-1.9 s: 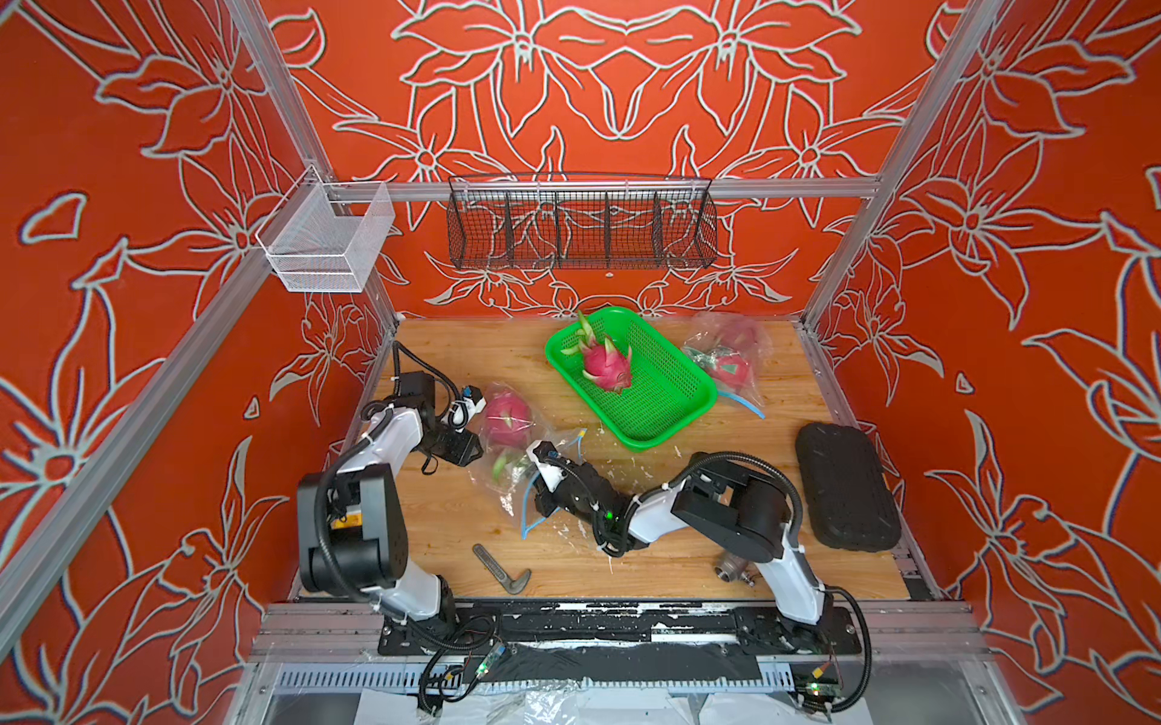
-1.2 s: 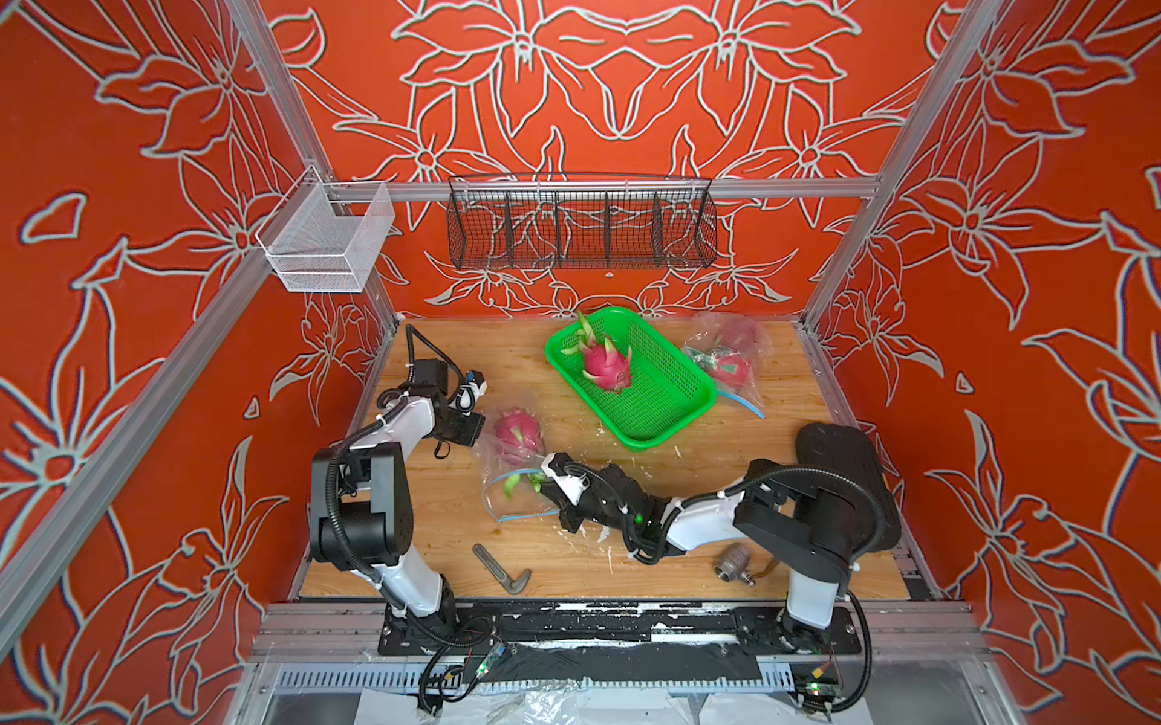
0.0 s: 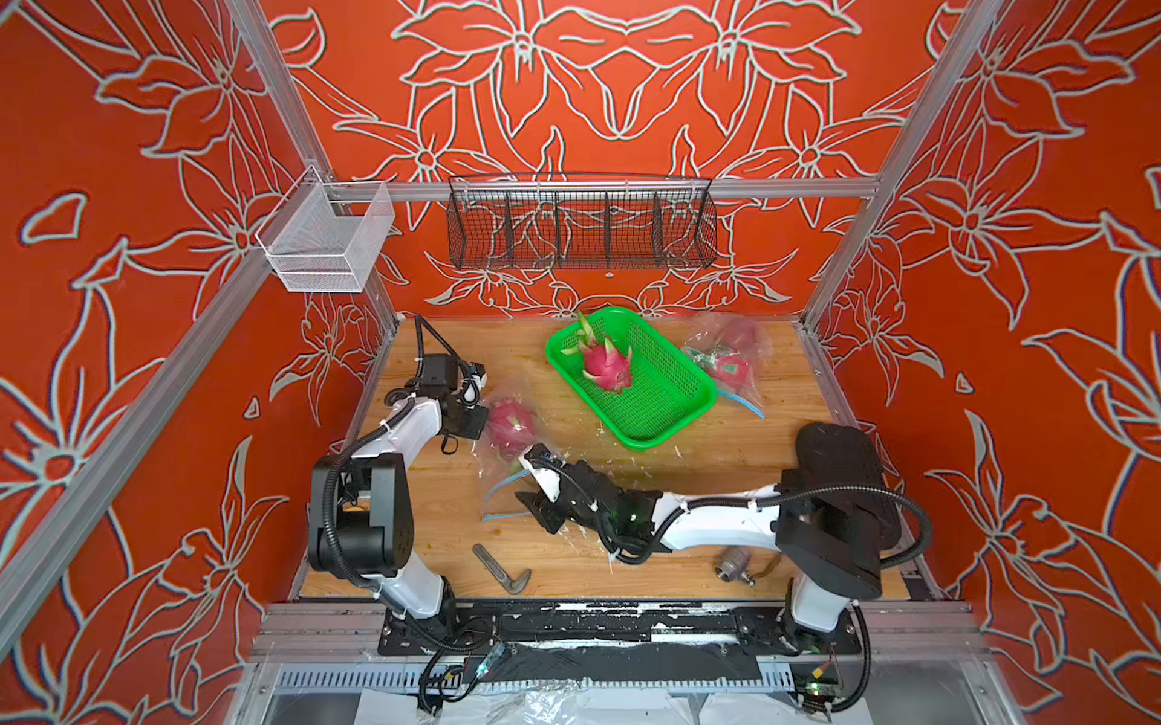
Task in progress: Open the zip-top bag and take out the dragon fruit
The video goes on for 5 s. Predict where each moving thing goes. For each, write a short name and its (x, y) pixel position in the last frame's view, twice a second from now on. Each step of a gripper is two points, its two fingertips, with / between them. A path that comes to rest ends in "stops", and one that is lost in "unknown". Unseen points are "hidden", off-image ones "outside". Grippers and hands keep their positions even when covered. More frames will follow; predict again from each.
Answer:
clear zip-top bag with blue seal: (513, 453) (513, 449) (513, 451) (517, 448) (515, 446) (515, 455) (512, 464) (517, 464) (521, 457) (504, 451) (470, 446)
pink dragon fruit with green tips: (512, 431) (512, 433) (512, 433) (510, 428) (506, 424) (519, 444) (523, 447) (526, 449) (521, 451) (530, 462) (584, 457)
left gripper: (486, 424)/(481, 433) (486, 430)/(481, 439) (486, 430)/(481, 439) (484, 431)/(479, 440) (486, 431)/(481, 440) (486, 431)/(481, 440) (513, 401)/(505, 410) (530, 410)/(523, 416) (522, 413)/(515, 419) (486, 410)/(479, 415) (453, 397)/(446, 401)
right gripper: (515, 497)/(530, 473) (517, 478)/(533, 457) (526, 511)/(541, 486) (512, 489)/(530, 462) (517, 469)/(532, 451) (535, 497)/(542, 478) (535, 503)/(542, 483) (532, 502)/(541, 484) (526, 498)/(535, 480) (537, 497)/(544, 488) (579, 451)/(586, 442)

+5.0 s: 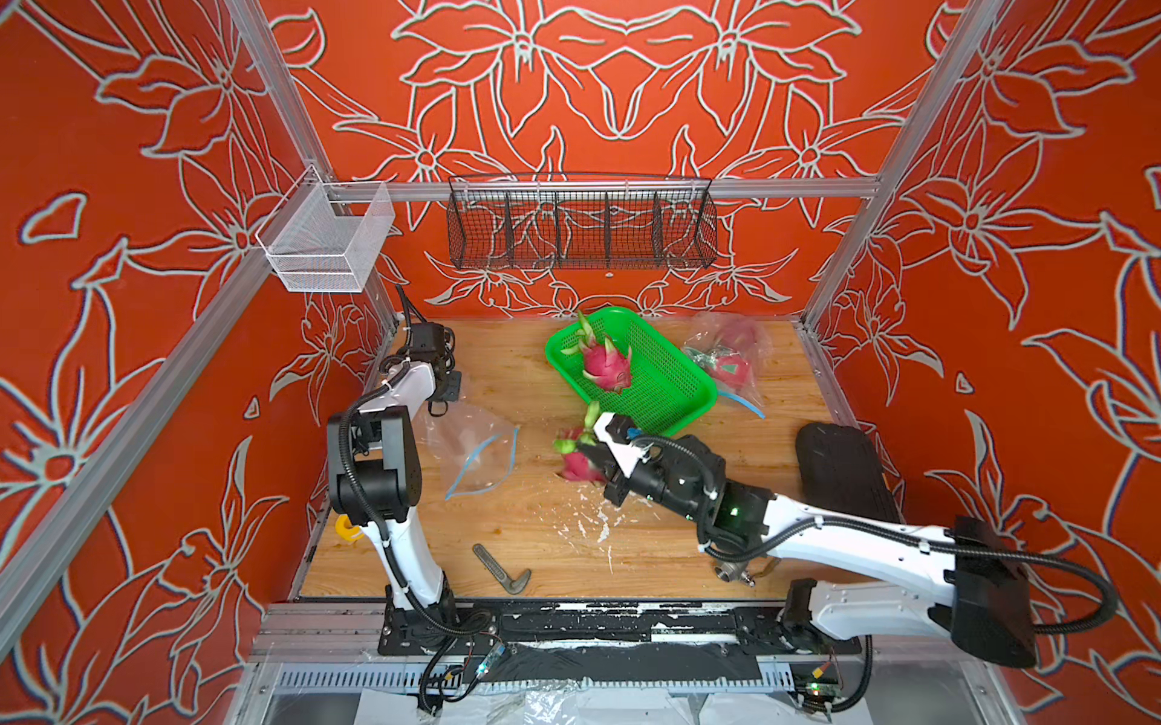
clear zip-top bag with blue seal: (470, 446) (474, 429) (480, 419) (493, 434) (493, 427) stops
pink dragon fruit with green tips: (584, 457) (624, 414) (656, 380) (651, 375) (651, 368) (651, 368) (651, 368) (651, 368) (651, 368) (651, 368) hidden
clear zip-top bag with white label: (727, 359) (727, 359) (727, 359) (727, 359) (727, 359) (727, 357) (726, 353) (742, 353) (760, 376) (687, 408) (576, 416)
red dragon fruit with green scales: (727, 368) (727, 368) (727, 368) (727, 368) (727, 368) (727, 368) (726, 364) (739, 361) (761, 383) (678, 404) (575, 420)
dark pink dragon fruit: (733, 335) (733, 335) (733, 335) (733, 335) (733, 335) (733, 335) (733, 335) (750, 352) (770, 411) (676, 448) (591, 449)
left gripper: (453, 397)/(446, 401) (471, 376)/(464, 379) (489, 361)/(484, 366) (509, 375)/(501, 384) (505, 397)/(498, 406) (511, 441)/(502, 451) (512, 448)/(502, 459) (512, 446)/(503, 458) (515, 443)/(504, 457) (518, 435)/(497, 458) (503, 429)/(479, 457)
right gripper: (579, 451)/(586, 442) (617, 411)/(624, 400) (645, 376)/(653, 364) (649, 366)/(660, 355) (715, 382)/(721, 367) (733, 401)/(746, 387) (739, 391)/(751, 381) (760, 364)/(767, 358) (771, 349)/(777, 342) (712, 337)/(717, 331) (591, 363)/(595, 358)

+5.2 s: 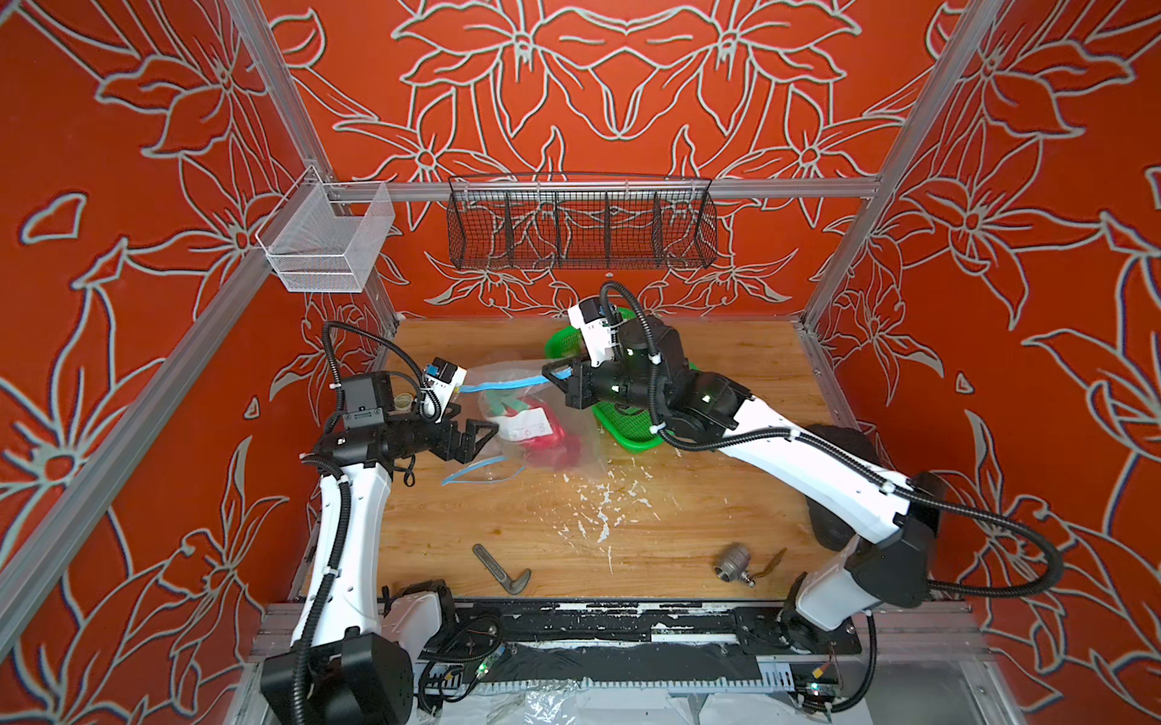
clear zip-top bag with blue seal: (490, 422) (486, 424) (486, 422) (485, 422) (484, 420) (482, 416) (480, 404) (478, 396) (475, 393) stops
clear zip-top bag with white label: (532, 419) (549, 437) (561, 440) (560, 446) (554, 434) (551, 427) (556, 441) (559, 451) (560, 456) stops
red dragon fruit with green scales: (533, 426) (544, 446) (555, 449) (554, 453) (549, 440) (545, 432) (551, 443) (555, 452) (555, 459) (555, 465) (556, 470)
dark pink dragon fruit: (557, 449) (569, 468) (582, 464) (581, 471) (575, 460) (569, 454) (567, 467) (567, 475) stops
left gripper: (497, 426)/(472, 457) (499, 438)/(469, 471) (497, 440)/(463, 473) (490, 422)/(456, 456) (488, 403)/(459, 438) (488, 388)/(463, 425) (499, 391)/(473, 428) (506, 398)/(482, 430) (506, 409)/(488, 430) (506, 419)/(495, 431) (506, 426)/(499, 431)
right gripper: (542, 373)/(546, 368) (542, 391)/(546, 384) (551, 401)/(557, 395) (556, 400)/(560, 394) (564, 387)/(570, 381) (566, 386)/(575, 379) (536, 434)/(554, 425) (523, 459)/(545, 450) (534, 452)/(550, 444) (545, 445)/(556, 437) (552, 439)/(559, 431)

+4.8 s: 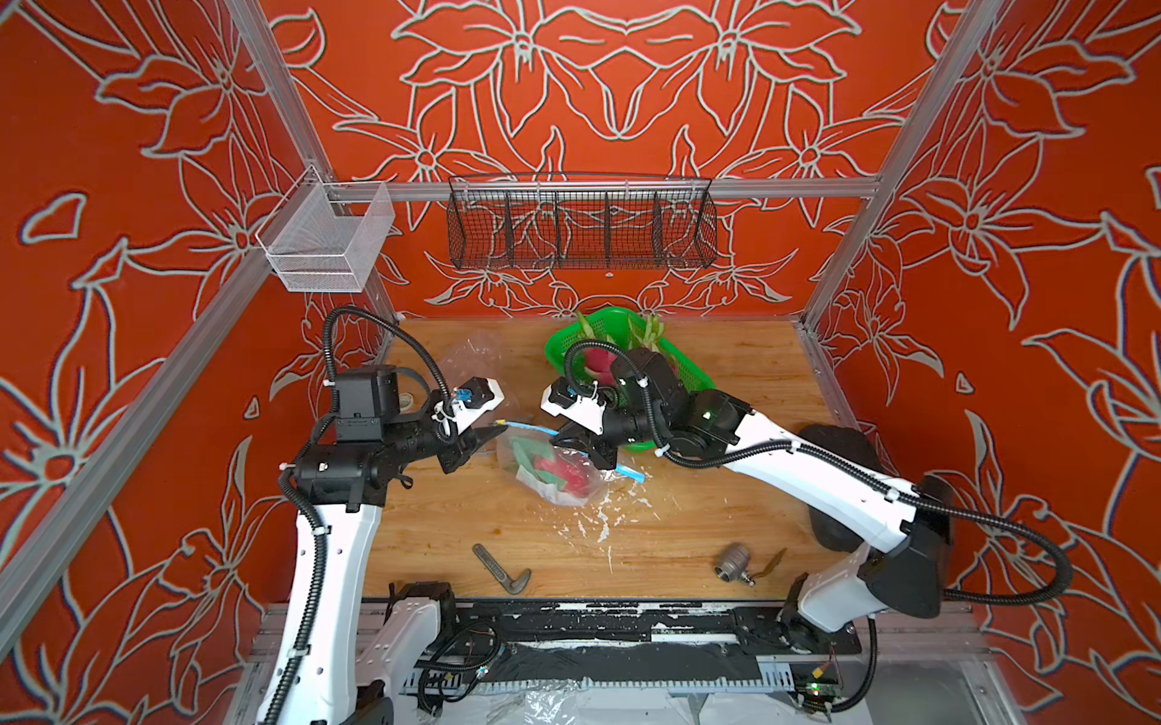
clear zip-top bag with white label: (561, 464) (564, 464) (561, 468) (550, 477) (550, 472) (547, 465) (541, 453) stops
red dragon fruit with green scales: (555, 469) (556, 471) (553, 476) (543, 486) (539, 479) (534, 472) (528, 466) (527, 473) (528, 468) stops
dark pink dragon fruit: (573, 478) (577, 478) (572, 484) (554, 497) (550, 490) (546, 484) stops
left gripper: (506, 426)/(499, 431) (506, 425)/(500, 430) (507, 420)/(501, 426) (507, 412)/(501, 417) (502, 413)/(496, 418) (496, 409)/(491, 414) (490, 397)/(486, 402) (495, 397)/(489, 403) (493, 399)/(488, 405) stops
right gripper: (551, 440)/(559, 433) (553, 436)/(560, 429) (542, 433)/(547, 416) (513, 431)/(511, 395) (499, 422)/(501, 402) (500, 412)/(504, 403) (522, 401)/(526, 395) (502, 419)/(503, 389) (491, 399)/(495, 384) stops

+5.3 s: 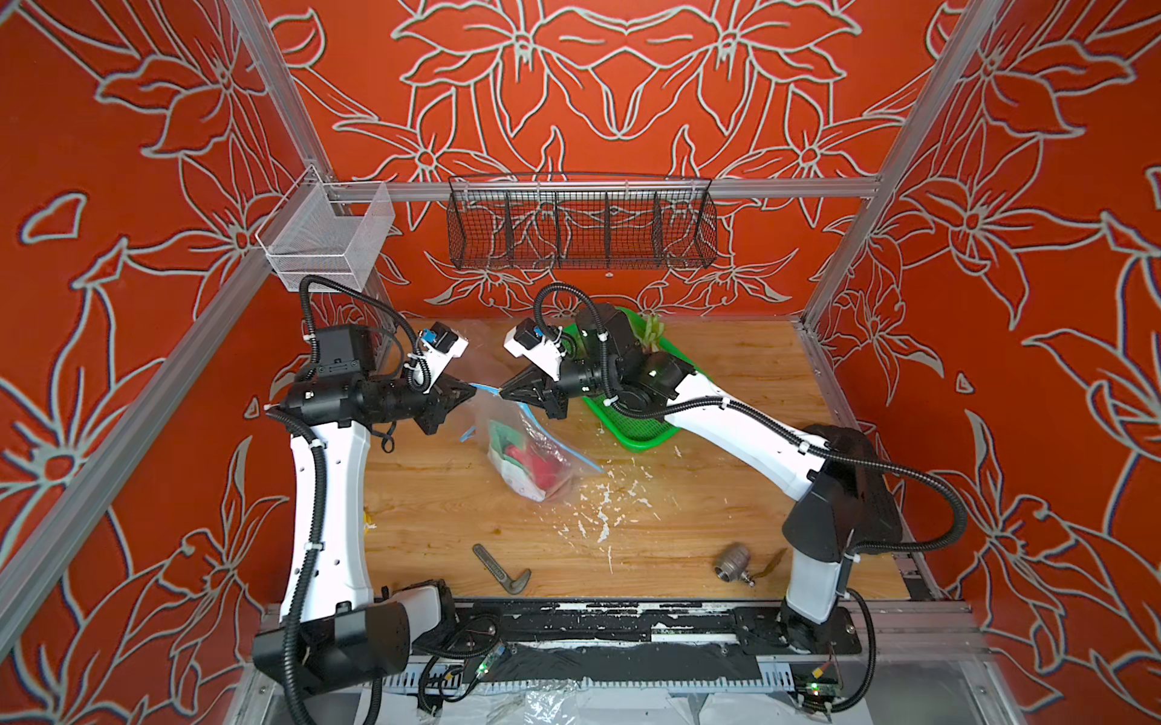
clear zip-top bag with blue seal: (475, 384) (471, 374) (470, 370) (470, 370) (456, 374) (450, 380) (448, 382) (448, 382) (445, 392) (442, 401) (443, 402)
clear zip-top bag with white label: (530, 448) (506, 413) (494, 377) (495, 326) (514, 383) (519, 414) (521, 426) stops
red dragon fruit with green scales: (519, 457) (501, 428) (485, 399) (492, 346) (512, 389) (514, 407) (514, 412) (515, 413) (516, 422) stops
dark pink dragon fruit: (539, 471) (515, 439) (499, 407) (486, 362) (508, 374) (512, 382) (511, 384) (510, 384) (505, 393) stops
left gripper: (475, 388)/(472, 393) (444, 363)/(441, 370) (430, 333)/(427, 338) (446, 278)/(442, 285) (475, 399)/(471, 404) (496, 468)/(491, 476) (505, 489)/(499, 498) (508, 475)/(497, 489) (502, 454)/(489, 467) (485, 421)/(476, 431) (488, 413)/(480, 422)
right gripper: (499, 393)/(502, 388) (553, 380)/(557, 375) (572, 343)/(576, 337) (554, 293)/(558, 287) (570, 390)/(574, 385) (576, 446)/(582, 439) (564, 493)/(576, 475) (524, 485)/(539, 470) (510, 477)/(528, 460) (518, 469)/(536, 451) (522, 464)/(540, 447)

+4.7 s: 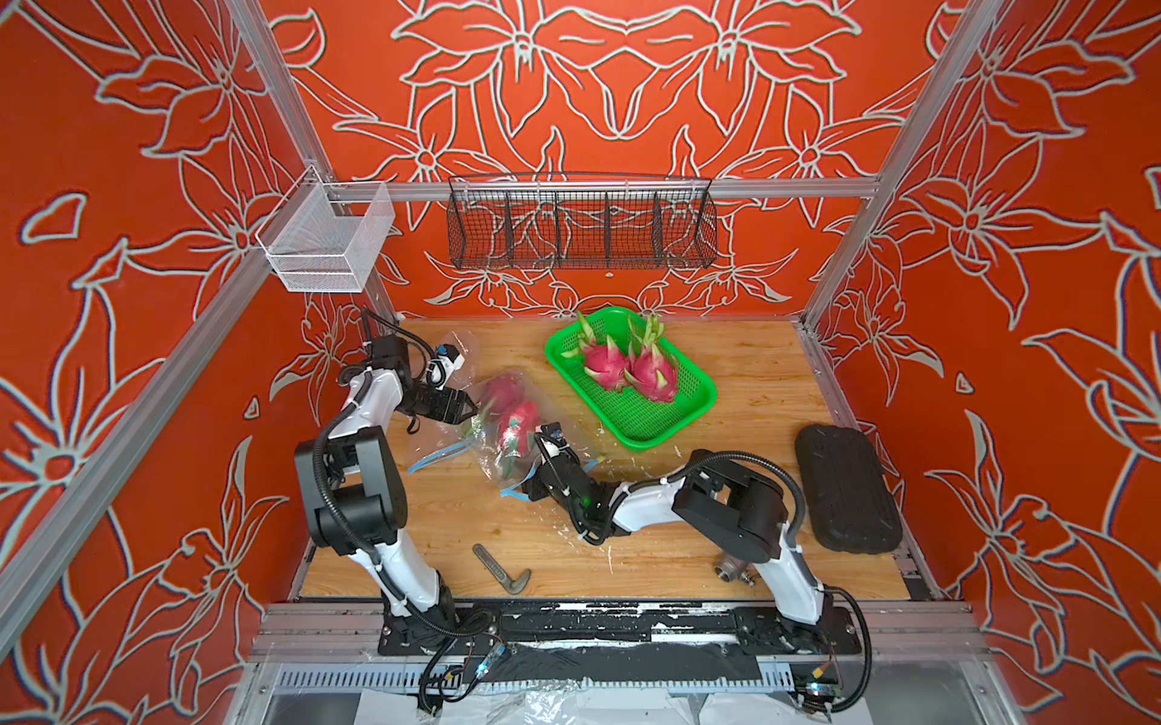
clear zip-top bag with white label: (519, 431) (521, 433) (524, 440) (525, 444) (532, 445) stops
red dragon fruit with green scales: (519, 426) (521, 428) (522, 428) (544, 451) (581, 465) (627, 445) (639, 376) (626, 403) stops
left gripper: (477, 406)/(470, 415) (495, 417)/(486, 426) (483, 424)/(473, 433) (479, 430)/(472, 438) (483, 430)/(476, 439) (485, 429)/(477, 438) (487, 418)/(479, 429) (475, 394)/(464, 409) (472, 406)/(463, 419) (475, 407)/(465, 420) (477, 397)/(468, 410)
right gripper: (522, 466)/(541, 448) (522, 462)/(539, 446) (532, 462)/(544, 451) (553, 476)/(564, 464) (594, 487)/(605, 472) (646, 475)/(657, 459) (648, 400)/(661, 388) (628, 420)/(641, 406) (618, 431)/(630, 415) (587, 497)/(598, 480) (559, 484)/(571, 469)

